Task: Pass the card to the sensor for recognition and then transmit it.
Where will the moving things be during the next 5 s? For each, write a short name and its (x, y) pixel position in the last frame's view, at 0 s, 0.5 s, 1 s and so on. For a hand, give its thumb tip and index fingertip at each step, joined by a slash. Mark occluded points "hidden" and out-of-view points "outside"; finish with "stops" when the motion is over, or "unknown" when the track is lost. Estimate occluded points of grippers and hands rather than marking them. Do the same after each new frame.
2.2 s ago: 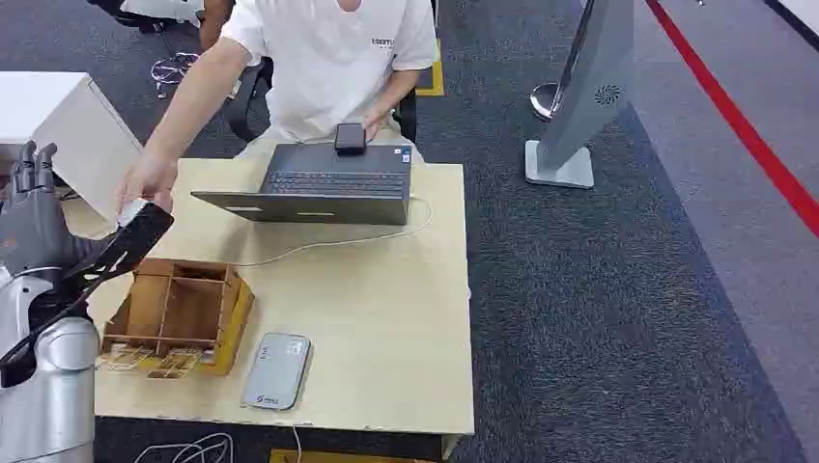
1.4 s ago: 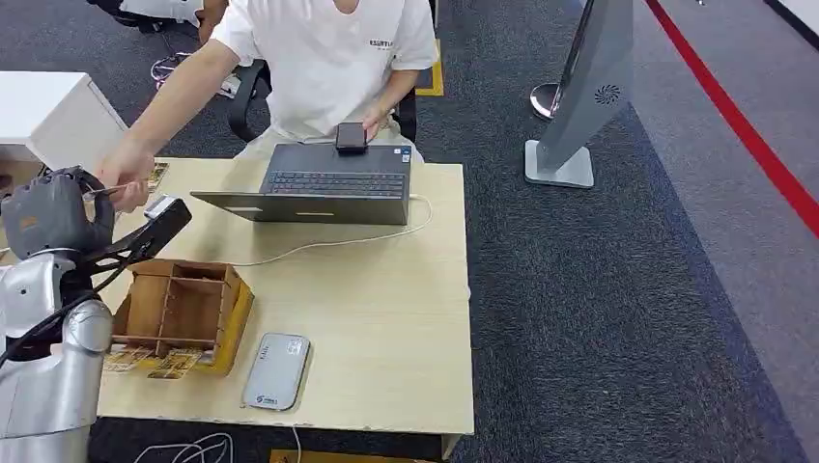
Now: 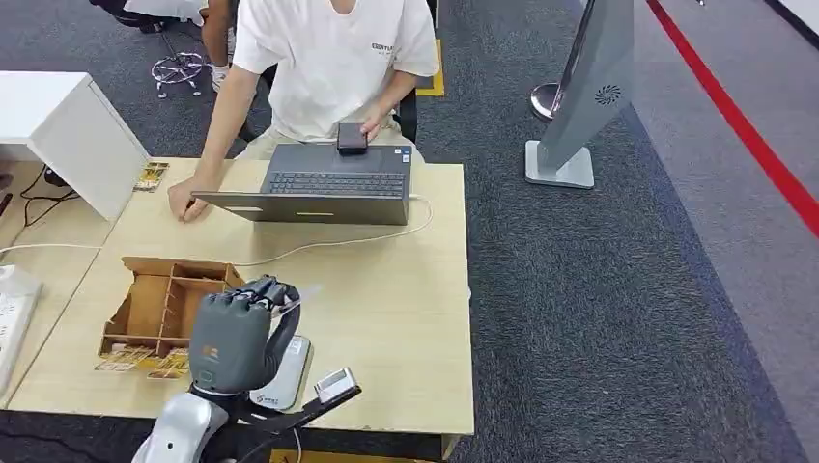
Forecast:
white ID card: (297, 301) (289, 330) (281, 359) (274, 373) (269, 365) (248, 299) (179, 190) (135, 167) (157, 200) (172, 222) (178, 220)
robot hand: (292, 292)/(276, 292) (283, 325)/(273, 319) (275, 359)/(270, 347) (269, 374)/(267, 359) (266, 364)/(264, 350) (249, 300)/(246, 287) (175, 195)/(168, 182) (124, 169)/(113, 146) (141, 192)/(118, 139) (159, 209)/(123, 129) (199, 259)/(175, 182)
human hand on the left: (201, 205)/(187, 217) (201, 205)/(187, 217) (201, 205)/(187, 217) (201, 205)/(187, 218) (202, 205)/(188, 218) (203, 204)/(189, 217) (175, 186)/(151, 181) (142, 170)/(112, 154) (164, 193)/(148, 198) (176, 207)/(161, 209) (176, 207)/(158, 206)

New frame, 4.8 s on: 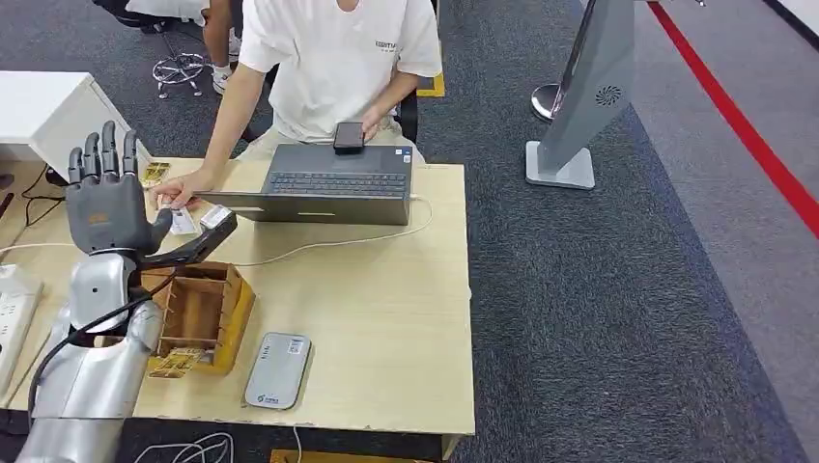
white ID card: (178, 219) (179, 221) (187, 220) (187, 221) (186, 221) (186, 220) (185, 219) (191, 214) (202, 206) (213, 197) (216, 196)
robot hand: (166, 211)/(131, 132) (247, 331)/(242, 257) (265, 423)/(271, 347) (250, 430)/(246, 352) (224, 405)/(211, 342) (212, 403)/(202, 342) (212, 403)/(203, 341) (196, 405)/(187, 342) (168, 408)/(159, 344) (140, 411)/(131, 346) (153, 396)/(143, 330)
human hand on the left: (175, 206)/(157, 205) (177, 208)/(159, 208) (183, 208)/(166, 208) (183, 208)/(166, 208) (183, 208)/(166, 208) (183, 208)/(166, 207) (181, 208)/(165, 206) (184, 206)/(168, 207) (189, 204)/(175, 209) (195, 202)/(182, 211) (198, 203)/(185, 213)

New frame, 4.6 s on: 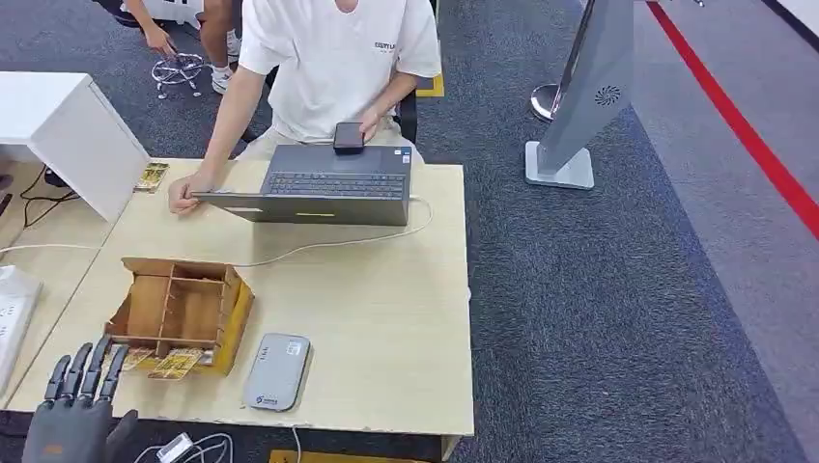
yellow printed card: (174, 363) (174, 363) (174, 363) (174, 364) (170, 364) (160, 346) (179, 335) (192, 283) (148, 195) (143, 187) (155, 194)
robot hand: (134, 412)/(125, 347) (158, 393)/(148, 326) (171, 381)/(163, 318) (169, 379)/(165, 340) (164, 375)/(162, 361) (151, 358)/(149, 345) (165, 349)/(168, 336) (180, 297)/(188, 283) (138, 204)/(137, 187) (129, 197)/(125, 170) (109, 248)/(76, 190)
human hand on the left: (196, 202)/(183, 211) (199, 204)/(185, 213) (201, 205)/(187, 215) (203, 205)/(189, 217) (203, 207)/(188, 217) (203, 208)/(188, 216) (197, 207)/(182, 213) (171, 195)/(166, 204) (146, 180)/(145, 192) (141, 181)/(135, 192) (149, 189)/(142, 200)
background person's hand: (173, 49)/(170, 56) (163, 50)/(160, 59) (156, 51)/(153, 60) (152, 50)/(149, 60) (151, 50)/(147, 59) (153, 50)/(150, 59) (151, 50)/(148, 59) (151, 50)/(147, 59) (149, 49)/(146, 58) stops

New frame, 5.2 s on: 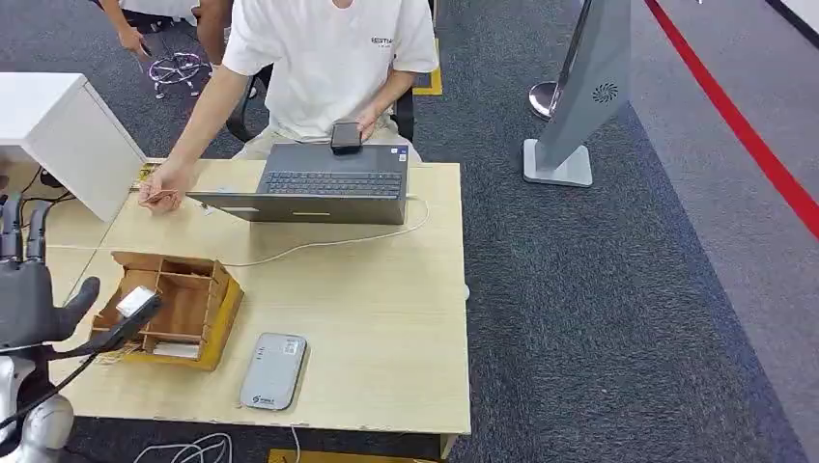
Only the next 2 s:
yellow printed card: (162, 197) (161, 200) (169, 200) (170, 196) (152, 250)
human hand on the left: (154, 193)/(146, 203) (155, 196)/(145, 203) (161, 196)/(151, 202) (161, 193)/(149, 200) (140, 249)/(126, 250)
human hand on the right: (358, 128)/(352, 142) (357, 128)/(351, 142) (360, 129)/(353, 143) (347, 127)/(341, 140) (334, 128)/(326, 140)

